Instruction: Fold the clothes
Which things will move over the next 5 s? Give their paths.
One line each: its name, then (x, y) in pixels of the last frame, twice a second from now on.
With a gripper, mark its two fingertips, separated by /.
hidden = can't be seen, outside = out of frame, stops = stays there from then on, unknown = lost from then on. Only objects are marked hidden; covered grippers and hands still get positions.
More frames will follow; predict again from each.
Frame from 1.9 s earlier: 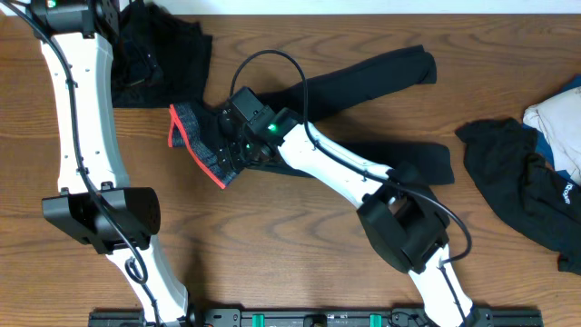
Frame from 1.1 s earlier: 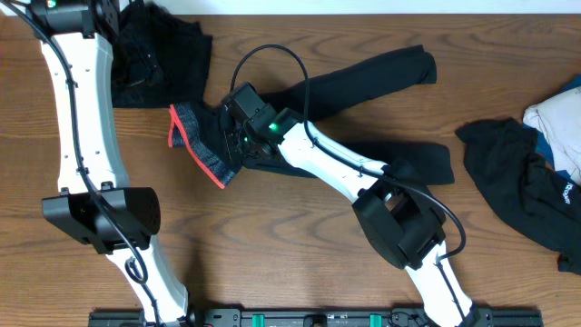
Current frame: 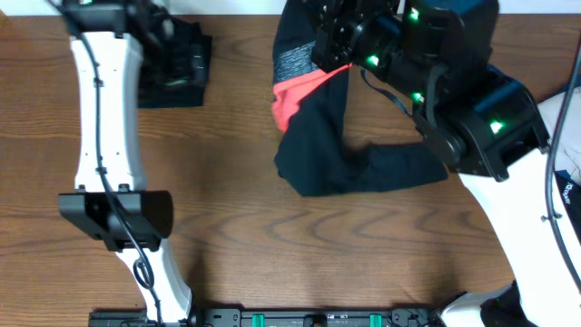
black leggings with red-trimmed waistband: (338, 118) (347, 109) (364, 98) (345, 106) (350, 104) (349, 104) (348, 106) (347, 106) (347, 105) (347, 106) (352, 104)
robot's left gripper: (156, 98)/(204, 84) (212, 93)/(263, 89) (247, 72)/(289, 77) (258, 76)/(296, 85) (270, 73)/(302, 92) (287, 70)/(312, 99) (288, 61)/(313, 92) (299, 59)/(319, 89) (316, 77)/(317, 77) (300, 73)/(301, 74) (292, 64)/(301, 76)

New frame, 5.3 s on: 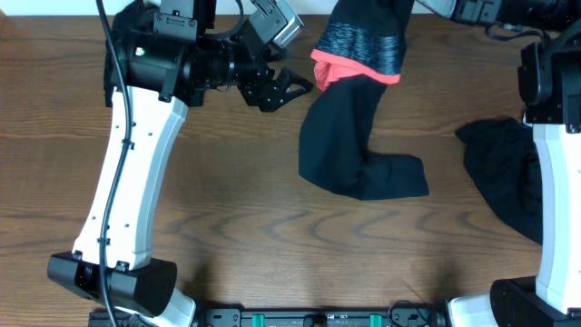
black leggings with red-trimmed waistband: (356, 103) (358, 104) (359, 105) (354, 103) (347, 97) (340, 95) (333, 115) (337, 127) (364, 131) (342, 127) (310, 139)
robot's left gripper: (288, 57)/(310, 86) (308, 50)/(325, 84) (336, 66)/(340, 78) (315, 62)/(315, 62) (262, 57)/(263, 58) (218, 78)/(219, 78) (218, 100)/(219, 101) (225, 147)/(226, 148) (171, 140)/(172, 140) (144, 121)/(146, 120) (90, 131)/(97, 127)
robot's right gripper: outside outside outside outside outside outside (399, 24)/(399, 24) (422, 38)/(422, 38) (410, 30)/(410, 30) (290, 44)/(290, 44) (201, 97)/(202, 97)

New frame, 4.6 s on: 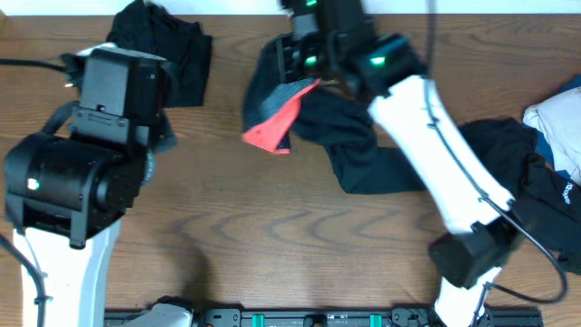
black leggings with red-trimmed waistband: (330, 125) (303, 144) (281, 159) (278, 157) (277, 155) (277, 155) (279, 154) (290, 151) (322, 145) (329, 144) (329, 144)
robot's left gripper: (123, 120)/(128, 118) (89, 133)/(97, 129) (89, 135)/(98, 131) (116, 141)/(144, 132) (174, 149)/(198, 144) (186, 152)/(211, 147) (189, 154)/(214, 149) (192, 158)/(216, 153) (193, 159)/(217, 155) (203, 162)/(227, 157) (207, 177)/(231, 173)
robot's right gripper: (265, 57)/(265, 57) (179, 117)/(180, 116) (172, 123)/(205, 109) (288, 133)/(331, 123) (329, 139)/(374, 129) (328, 180)/(365, 169) (346, 185)/(346, 185) (378, 146)/(378, 146) (422, 120)/(439, 120) (371, 109)/(417, 107) (333, 99)/(370, 101)

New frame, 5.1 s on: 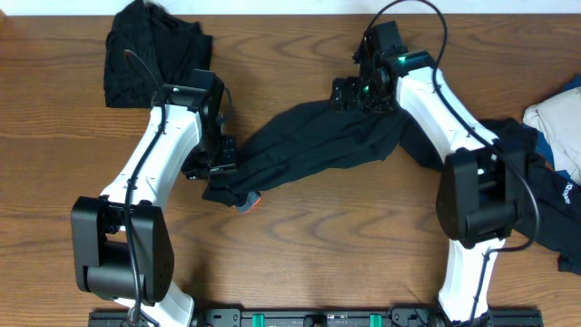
black leggings with red-trimmed waistband: (329, 144) (329, 144) (329, 144) (329, 144) (335, 138) (344, 132) (352, 125) (352, 126) (352, 127) (340, 130) (324, 132)
robot's left gripper: (208, 178)/(231, 174) (208, 176)/(231, 172) (208, 176)/(231, 172) (209, 174)/(232, 170) (209, 174)/(232, 170) (209, 174)/(232, 170) (220, 179)/(242, 174) (265, 173)/(287, 173) (264, 180)/(282, 180) (236, 180)/(238, 180) (196, 177)/(198, 177)
robot's right gripper: (331, 104)/(367, 107) (343, 114)/(377, 117) (365, 120)/(399, 113) (366, 125)/(397, 112) (351, 133)/(380, 117) (370, 124)/(379, 119) (390, 94)/(397, 89) (379, 98)/(387, 93) (380, 100)/(387, 96) (386, 96)/(393, 92) (405, 91)/(412, 88)

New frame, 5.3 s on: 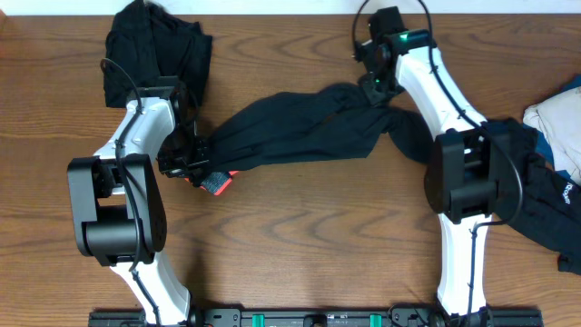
black leggings with red-trimmed waistband: (315, 133) (315, 133) (315, 133) (315, 133) (314, 142) (306, 145) (305, 145) (305, 145) (305, 145) (305, 145) (309, 141)
robot's left gripper: (195, 177)/(198, 177) (195, 177)/(198, 177) (195, 178)/(198, 177) (195, 178)/(197, 177) (185, 176)/(187, 176) (154, 150)/(172, 146) (143, 155)/(186, 143) (149, 158)/(191, 145) stops
robot's right gripper: (367, 98)/(384, 89) (344, 108)/(358, 98) (351, 109)/(364, 100) (368, 109)/(368, 109) (414, 102)/(416, 101) (457, 96)/(458, 95) (377, 96)/(389, 92) (315, 74)/(324, 70) (317, 83)/(326, 79) (324, 89)/(334, 85) (356, 84)/(366, 81)

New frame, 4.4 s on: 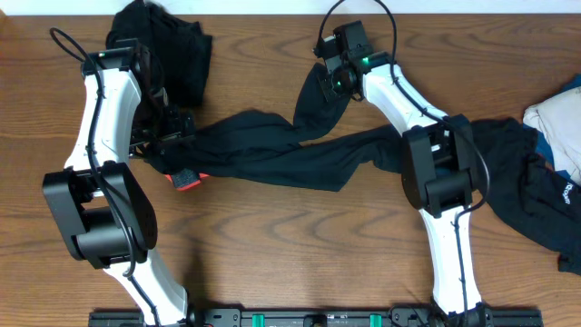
black leggings with red-trimmed waistband: (305, 145) (308, 141) (317, 136) (337, 129) stops
robot's left gripper: (150, 158)/(192, 145) (150, 158)/(192, 145) (150, 163)/(192, 150) (171, 165)/(214, 156) (189, 172)/(228, 165) (201, 155)/(239, 149) (209, 137)/(246, 134) (215, 142)/(243, 140) (206, 138)/(233, 137) (200, 131)/(227, 129) (198, 131)/(225, 128)
robot's right gripper: (322, 88)/(332, 85) (350, 85)/(360, 82) (402, 81)/(412, 79) (456, 89)/(467, 89) (469, 99)/(497, 101) (426, 81)/(463, 87) (371, 103)/(404, 102) (353, 127)/(386, 121) (353, 128)/(386, 122) (352, 125)/(385, 119) (351, 123)/(384, 117)

